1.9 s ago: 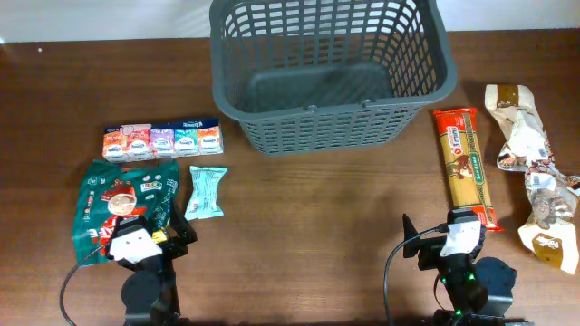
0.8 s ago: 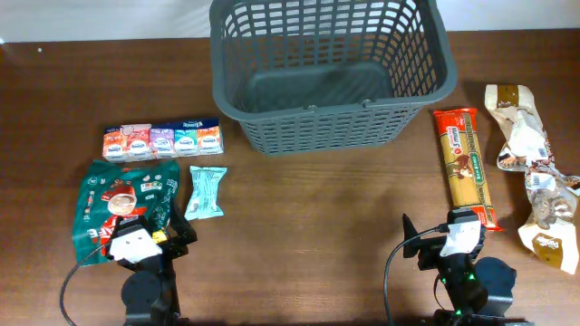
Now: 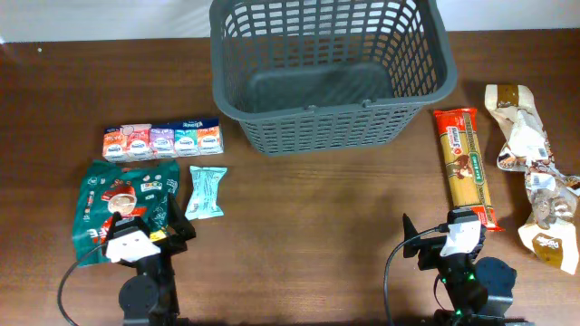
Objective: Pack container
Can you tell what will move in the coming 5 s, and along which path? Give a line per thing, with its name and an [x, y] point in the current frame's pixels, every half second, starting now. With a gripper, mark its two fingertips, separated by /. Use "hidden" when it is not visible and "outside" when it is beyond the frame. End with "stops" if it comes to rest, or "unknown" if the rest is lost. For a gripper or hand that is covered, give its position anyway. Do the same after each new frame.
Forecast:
green Nescafe coffee bag: [125, 211] [125, 211] [125, 211] [125, 211] [125, 211] [125, 211] [125, 211] [124, 204] [122, 171] [85, 87] [178, 35]
robot's left gripper: [124, 212]/[170, 196] [104, 202]/[157, 183] [89, 119]/[147, 109] [108, 157]/[160, 147] [138, 210]/[185, 207] [133, 206]/[178, 201] [123, 214]/[167, 206] [141, 210]/[141, 210] [142, 199]/[142, 199] [103, 95]/[103, 95] outside
robot's right gripper: [406, 216]/[451, 208] [409, 221]/[457, 210] [445, 170]/[503, 158] [433, 149]/[483, 151] [428, 147]/[476, 152] [428, 147]/[476, 152] [428, 147]/[476, 152] [428, 147]/[476, 152] [428, 151]/[477, 156] [428, 154]/[476, 159] [426, 160]/[474, 166]

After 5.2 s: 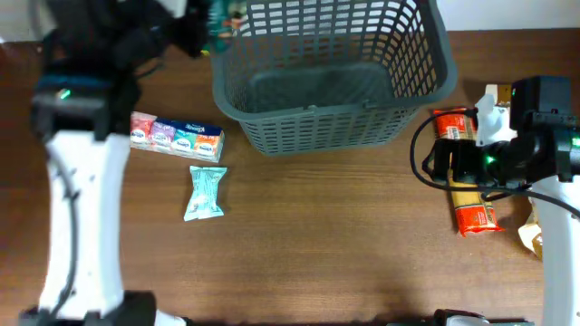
green Nescafe coffee bag: [216, 14] [258, 48] [300, 82] [308, 89] stops
multicolour Kleenex tissue pack: [164, 136] [164, 136] [164, 136] [164, 136] [164, 136] [164, 136] [164, 136] [163, 134] [156, 89] [181, 16] [286, 29]
robot's left gripper: outside [296, 49]/[296, 49] [299, 53]/[317, 70] [215, 2]/[252, 16] [90, 73]/[118, 54] [146, 135]/[165, 101] [162, 150]/[176, 113] [174, 145]/[177, 136] [158, 82]/[163, 76] outside [295, 10]/[300, 20]
robot's right gripper: [424, 167]/[472, 173] [424, 176]/[472, 182] [424, 177]/[472, 183] [424, 178]/[472, 184] [424, 179]/[472, 186] [424, 183]/[472, 190] [424, 188]/[472, 195] [424, 190]/[472, 197] [424, 190]/[472, 197] [424, 185]/[472, 192] [424, 190]/[472, 197]

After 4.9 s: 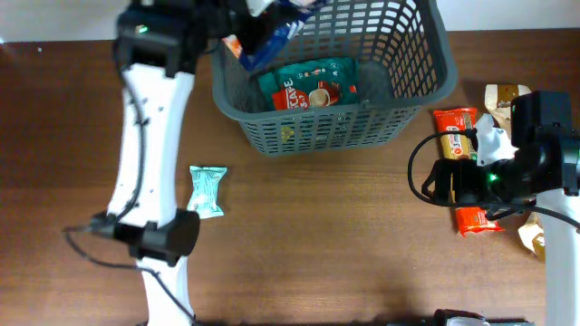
multicolour Kleenex tissue pack: [281, 25] [307, 44] [316, 67] [312, 82] [307, 85] stops
small mint-green packet: [206, 193] [206, 193] hidden hidden [206, 193] [206, 193] [206, 193] [204, 190] [199, 182] [195, 175] [146, 60]
robot's left gripper: [289, 2]/[295, 12] [300, 42]/[305, 50] [311, 71]/[315, 79] [298, 26]/[322, 69] outside/[223, 24] [121, 97]/[176, 112] [173, 178]/[212, 178] [183, 191]/[221, 191] [192, 192]/[210, 192] [198, 185]/[200, 185] [140, 44]/[143, 44]

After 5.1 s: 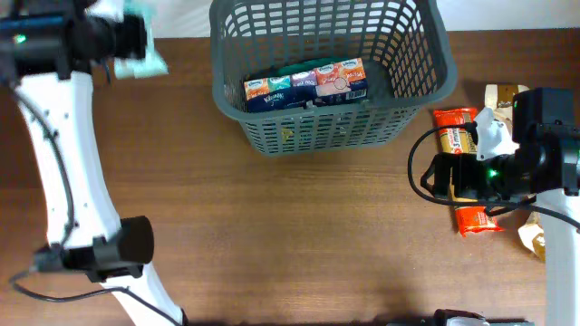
small mint-green packet: [138, 41] [272, 21] [355, 61] [380, 86] [386, 90] stops
robot's left gripper: [139, 17]/[143, 18] outside/[306, 2] [358, 56]/[359, 59] [381, 73]/[382, 77] [362, 43]/[377, 87] outside [29, 75]/[87, 72] [26, 98]/[81, 90] stops
robot's right gripper: [423, 182]/[470, 188] [422, 186]/[470, 193] [422, 190]/[470, 197] [422, 194]/[470, 201] [423, 188]/[471, 194] [437, 155]/[489, 159] [501, 147]/[547, 171] [533, 173]/[575, 198] [520, 191]/[562, 209] [519, 196]/[563, 211] [516, 203]/[552, 214]

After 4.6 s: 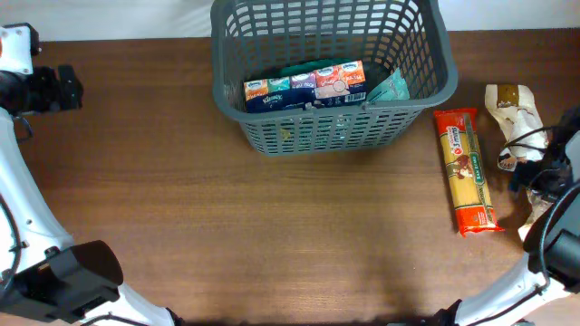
beige and brown pouch: [550, 218] [548, 217] [556, 196] [569, 161] [505, 103] [398, 43] [333, 40] [297, 66] [290, 74] stops
robot's right gripper: [518, 198]/[561, 213] [519, 204]/[550, 215] [536, 217]/[544, 221] [547, 178]/[550, 180] [567, 30]/[570, 30] [365, 17]/[367, 16] [325, 42]/[326, 41] [301, 55]/[324, 37] [440, 11]/outside [535, 100]/[576, 115] [515, 119]/[554, 130]

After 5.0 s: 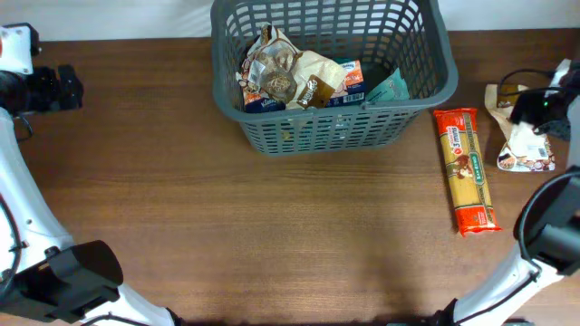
beige and brown pouch: [520, 129] [520, 129] [518, 127] [515, 125] [553, 14] [412, 24] [365, 41] [367, 67] stops
robot's right gripper: [515, 119]/[554, 130] [497, 125]/[534, 129] [509, 138]/[517, 139] [508, 134]/[508, 134] outside [389, 5]/[389, 5] [373, 36]/[373, 36] [376, 57]/[396, 50] [436, 19]/[467, 12] [546, 124]/outside [469, 179]/[519, 185]

